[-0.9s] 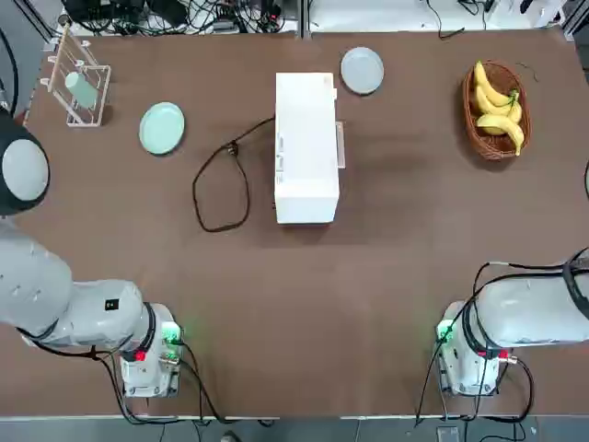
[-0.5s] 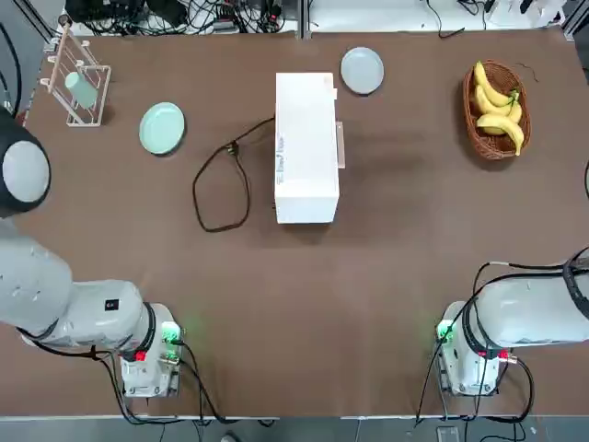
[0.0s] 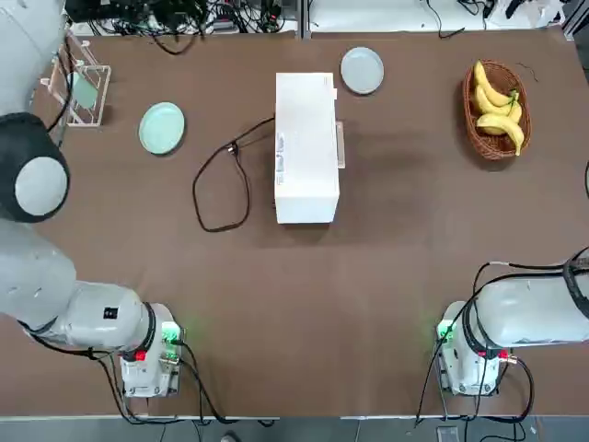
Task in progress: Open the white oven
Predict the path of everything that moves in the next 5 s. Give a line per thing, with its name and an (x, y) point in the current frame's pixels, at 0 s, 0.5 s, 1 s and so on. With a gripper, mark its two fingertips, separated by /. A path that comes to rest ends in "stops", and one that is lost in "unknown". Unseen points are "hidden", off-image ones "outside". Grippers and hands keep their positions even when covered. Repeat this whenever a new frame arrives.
white oven door: (337, 162) (337, 162) (337, 162) (337, 162) (337, 162) (337, 162) (337, 162) (341, 161) (347, 158) (350, 164) (354, 172)
left gripper: (184, 31)/(197, 31) (257, 77)/(267, 76) (269, 99)/(277, 98) (282, 121)/(286, 120) stops
right gripper: outside (441, 46)/(444, 50) (402, 78)/(404, 82) (362, 111)/(365, 113) (348, 123)/(351, 126) (342, 130)/(345, 133) (339, 133)/(342, 135) (344, 135)/(347, 138) (355, 138)/(358, 142) (383, 134)/(386, 138) (415, 128)/(418, 131)

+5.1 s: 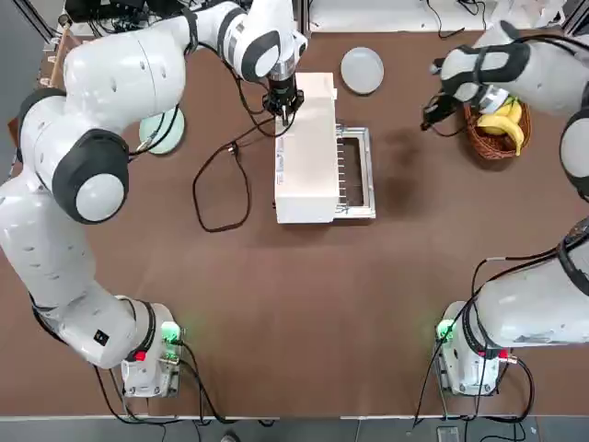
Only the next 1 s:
left gripper: (283, 124)/(287, 123) (244, 81)/(263, 77) outside
right gripper: (421, 127)/(424, 130) (458, 73)/(478, 71) outside

